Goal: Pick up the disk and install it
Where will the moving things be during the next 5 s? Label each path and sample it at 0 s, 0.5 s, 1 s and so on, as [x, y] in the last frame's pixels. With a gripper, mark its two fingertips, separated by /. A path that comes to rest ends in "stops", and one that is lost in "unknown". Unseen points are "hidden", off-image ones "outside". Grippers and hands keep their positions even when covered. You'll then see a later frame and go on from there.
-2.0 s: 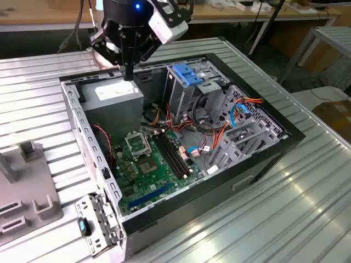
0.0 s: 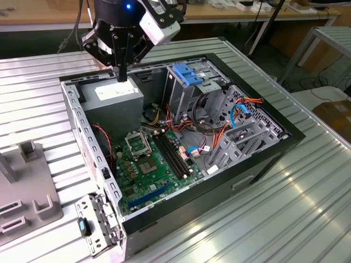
gripper: [123, 80]/[123, 80] [116, 81]/[116, 81] [107, 83]/[107, 83] [92, 86]/[92, 86] [78, 90]/[78, 90] [56, 95]/[55, 95] [34, 99]/[34, 99] [9, 105]/[9, 105] outside outside outside

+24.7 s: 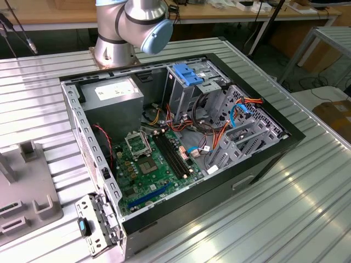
hard disk in blue caddy: hidden hidden hidden hidden hidden hidden hidden [2, 32] [24, 29] [46, 27] [68, 25]

